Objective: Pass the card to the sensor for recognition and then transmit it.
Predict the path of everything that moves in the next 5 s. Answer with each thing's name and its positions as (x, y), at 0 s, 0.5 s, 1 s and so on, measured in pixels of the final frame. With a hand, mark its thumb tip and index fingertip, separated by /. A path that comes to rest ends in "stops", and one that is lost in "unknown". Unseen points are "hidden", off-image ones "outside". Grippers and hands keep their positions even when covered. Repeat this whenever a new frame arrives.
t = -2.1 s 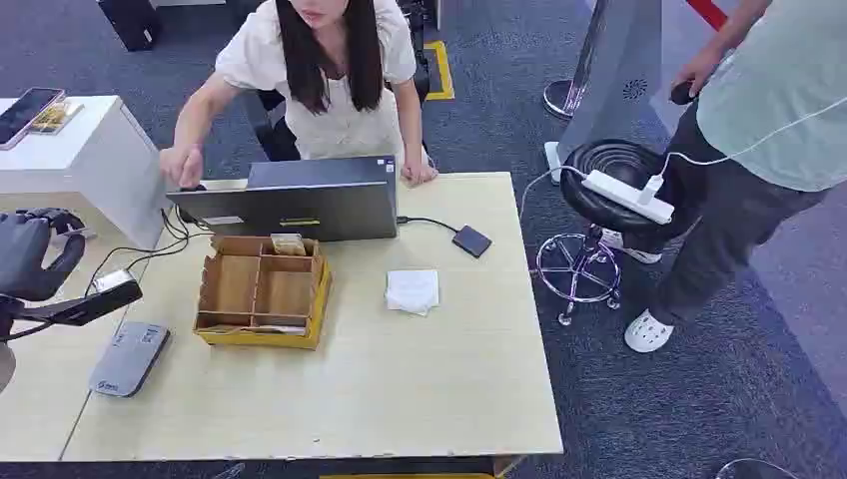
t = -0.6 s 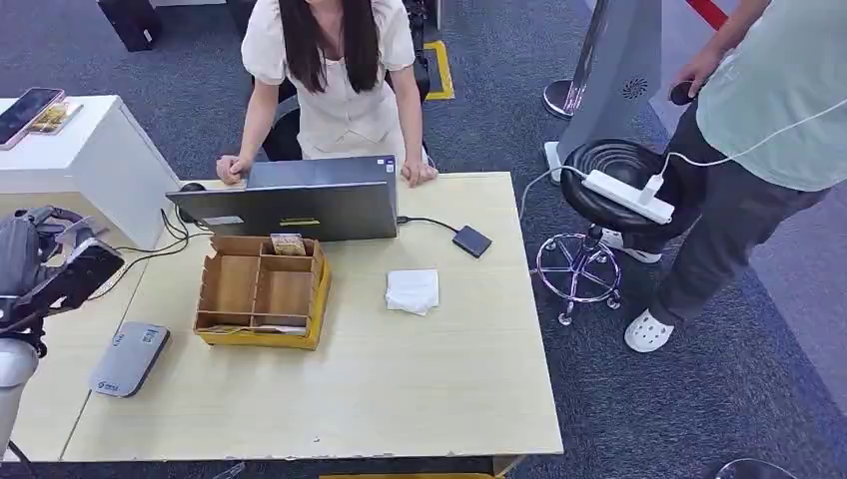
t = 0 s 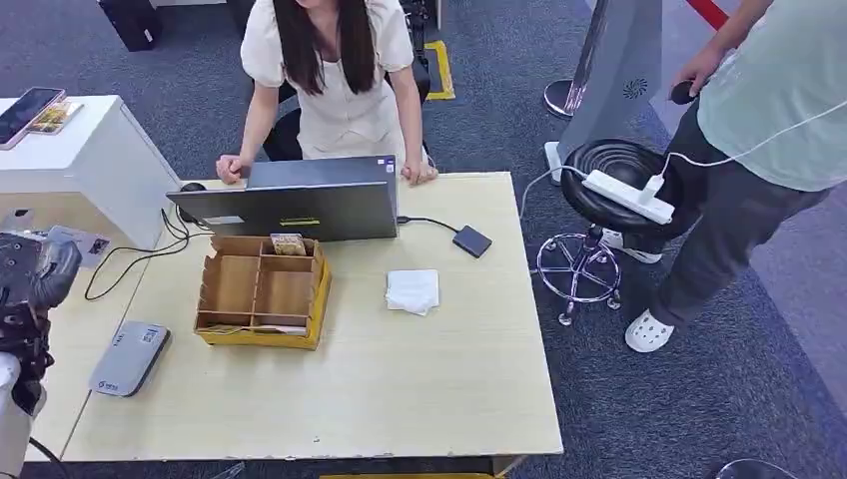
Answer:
white ID card: (79, 246) (65, 275) (57, 291) (51, 310) (31, 328) (16, 351) (14, 380) (29, 403) (50, 401) (102, 390) (131, 377)
white handheld controller: hidden hidden hidden hidden hidden hidden hidden (836, 29) (804, 37) (773, 36) (769, 34)
robot hand: (70, 247)/(58, 242) (61, 273)/(48, 274) (53, 290)/(40, 291) (46, 309)/(31, 307) (26, 324)/(12, 320) (11, 344)/(0, 341) (8, 373)/(0, 369) (28, 393)/(16, 379) (50, 392)/(37, 376) (102, 382)/(90, 365) (131, 369)/(118, 353)
standing person's right hand: outside outside outside outside outside outside outside (839, 23)/(815, 54) (801, 20)/(776, 61) (763, 20)/(742, 61) (760, 17)/(739, 59)

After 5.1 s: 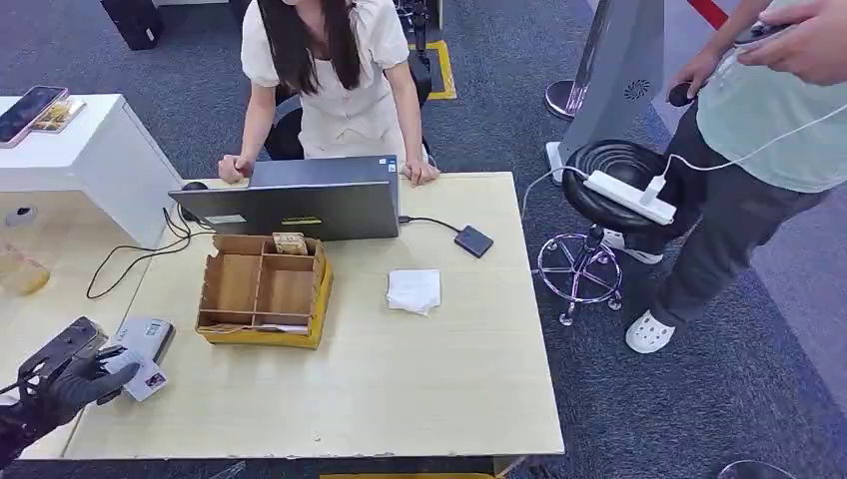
white ID card: (135, 374) (132, 373) (102, 360) (67, 336) (76, 333) (128, 311) (139, 276) (122, 264) (121, 271) (131, 289) (143, 313)
white handheld controller: (769, 33) (794, 7) hidden hidden hidden hidden hidden (789, 17) (773, 37) (749, 69) (739, 95)
robot hand: (135, 367)/(122, 351) (132, 365)/(119, 349) (102, 353)/(90, 337) (67, 329)/(53, 315) (76, 326)/(62, 313) (127, 309)/(116, 294) (142, 274)/(133, 261) (133, 270)/(125, 257) (133, 281)/(127, 267) (143, 295)/(139, 282) (160, 313)/(156, 298)
seated person's left hand: (238, 167)/(233, 179) (238, 167)/(233, 179) (237, 168)/(232, 179) (215, 153)/(205, 158) (244, 37)/(229, 34) (240, 3)/(225, 0) (238, 6)/(221, 0) (238, 18)/(222, 9) (241, 28)/(227, 17) (244, 33)/(232, 22) (245, 40)/(233, 29)
standing person's right hand: (761, 16)/(740, 58) (783, 1)/(768, 29) outside outside (783, 0)/(767, 5) (770, 0)/(757, 7) (809, 0)/(793, 7) (806, 0)/(787, 24) (780, 17)/(757, 46) (757, 46)/(728, 67) (752, 72)/(720, 94)

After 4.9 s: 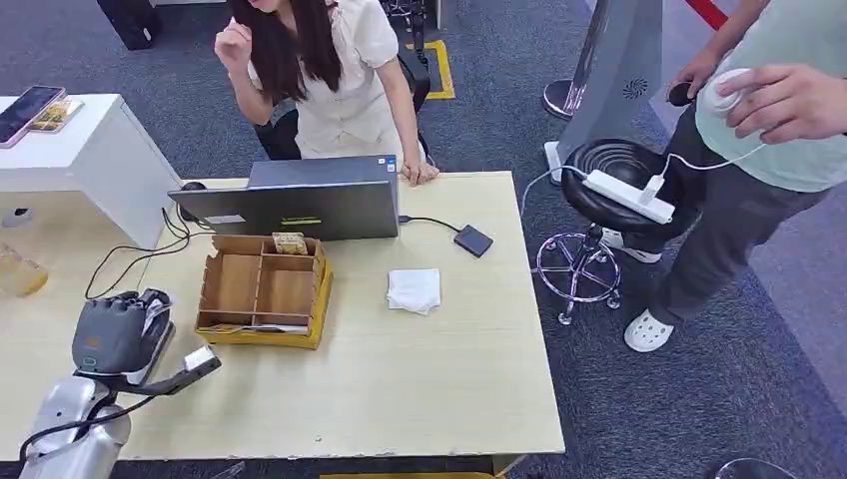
white ID card: (146, 312) (135, 317) (124, 322) (122, 324) (124, 337) (109, 347) (112, 356) (118, 360) (125, 362) (128, 365) (106, 315)
white handheld controller: (736, 91) (754, 110) (772, 130) (775, 137) (790, 138) (797, 151) (794, 150) (790, 153) (792, 137) (805, 85) hidden
robot hand: (163, 312)/(159, 298) (150, 315)/(146, 299) (138, 318)/(134, 300) (135, 321)/(131, 305) (132, 339)/(130, 320) (118, 348)/(115, 328) (120, 357)/(117, 336) (126, 362)/(124, 340) (135, 364)/(133, 342) (138, 365)/(136, 343) (118, 318)/(113, 302)
seated person's left hand: (246, 38)/(234, 28) (240, 46)/(228, 36) (234, 53)/(221, 44) (232, 56)/(219, 47) (230, 56)/(217, 48) (233, 56)/(218, 46) (235, 57)/(222, 48) (238, 59)/(224, 51) (242, 62)/(227, 53) (243, 64)/(229, 56) (217, 81)/(202, 88)
standing person's right hand: (748, 69)/(716, 90) (767, 87)/(735, 112) (786, 106)/(754, 134) (789, 113)/(756, 140) (805, 114)/(772, 140) (805, 131)/(769, 159) (800, 131)/(766, 156) (796, 135)/(763, 162) (799, 119)/(767, 145) (810, 67)/(783, 91) (835, 6)/(818, 21)

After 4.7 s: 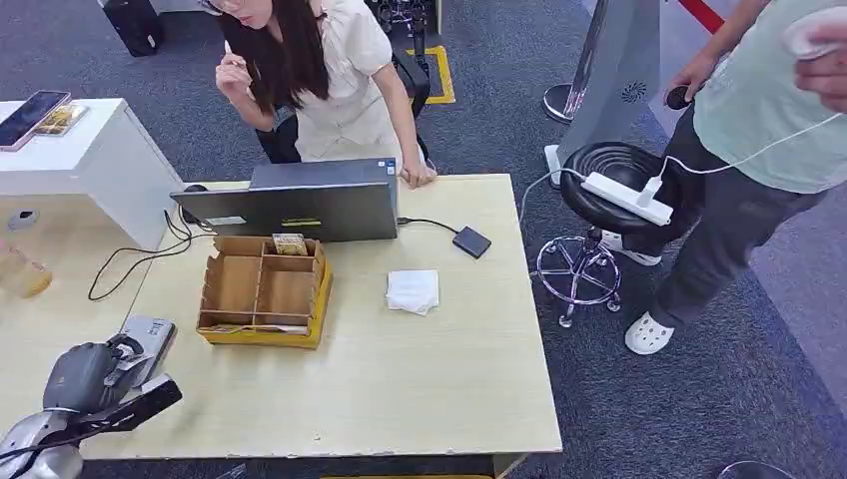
white ID card: (127, 367) (93, 281) (73, 233) (104, 209) (124, 168) (101, 88) (87, 118) stops
robot hand: (138, 367)/(135, 345) (105, 286)/(98, 273) (87, 238)/(79, 225) (118, 238)/(93, 210) (145, 240)/(100, 195) (140, 252)/(78, 182) (74, 271)/(52, 180) (17, 266)/(48, 184) (12, 320)/(64, 234) (17, 367)/(83, 280) (60, 388)/(114, 302)
seated person's left hand: (244, 65)/(229, 57) (200, 91)/(184, 108) (130, 181)/(99, 177) (125, 178)/(104, 178) (118, 154)/(107, 156) (108, 74)/(99, 72) (107, 103)/(98, 97) (146, 93)/(133, 87) (228, 129)/(217, 130) (294, 158)/(285, 164) (294, 158)/(285, 165)
standing person's right hand: (826, 16)/(806, 40) (842, 0)/(826, 9) outside outside (814, 0)/(798, 7) outside outside outside outside outside outside

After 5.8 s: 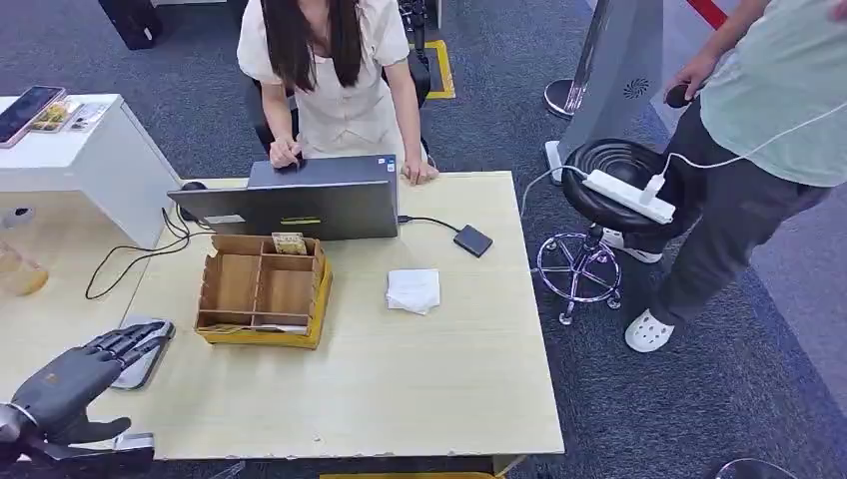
white handheld controller: hidden hidden hidden (839, 13) (840, 42) (840, 37) hidden hidden hidden hidden hidden
robot hand: (128, 422)/(164, 339) (164, 415)/(191, 334) (200, 408)/(217, 330) (236, 401)/(244, 326) (222, 392)/(226, 316) (193, 396)/(206, 320) (202, 398)/(211, 324) (206, 394)/(217, 318) (209, 404)/(227, 324) (214, 423)/(238, 340) (241, 437)/(263, 352)
standing person's right hand: (844, 0)/(831, 15) (844, 0)/(828, 18) (843, 1)/(825, 21) (843, 1)/(822, 24) (845, 29)/(831, 50) (845, 24)/(834, 44) outside outside outside outside outside

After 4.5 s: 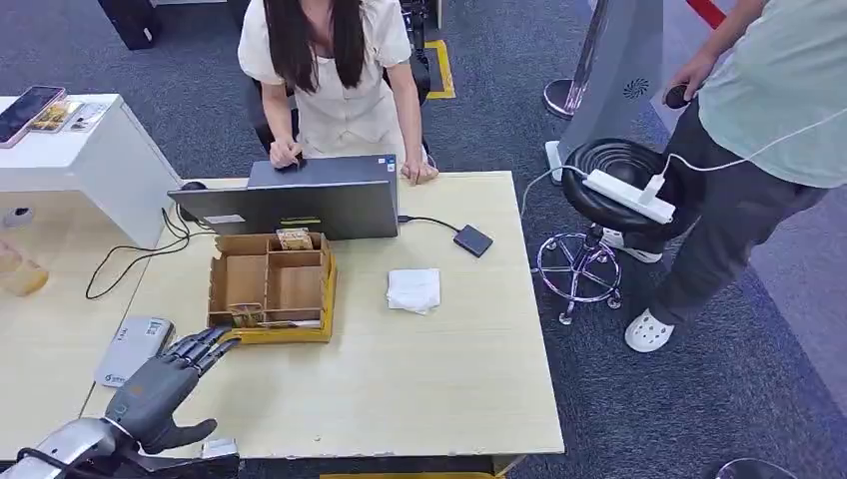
robot hand: (214, 423)/(238, 340) (241, 437)/(263, 352) (261, 418)/(271, 333) (278, 404)/(283, 322) (289, 387)/(284, 304) (279, 374)/(279, 298) (276, 373)/(275, 296) (273, 371)/(270, 294) (270, 369)/(266, 292) (272, 374)/(269, 298) (274, 378)/(271, 303)

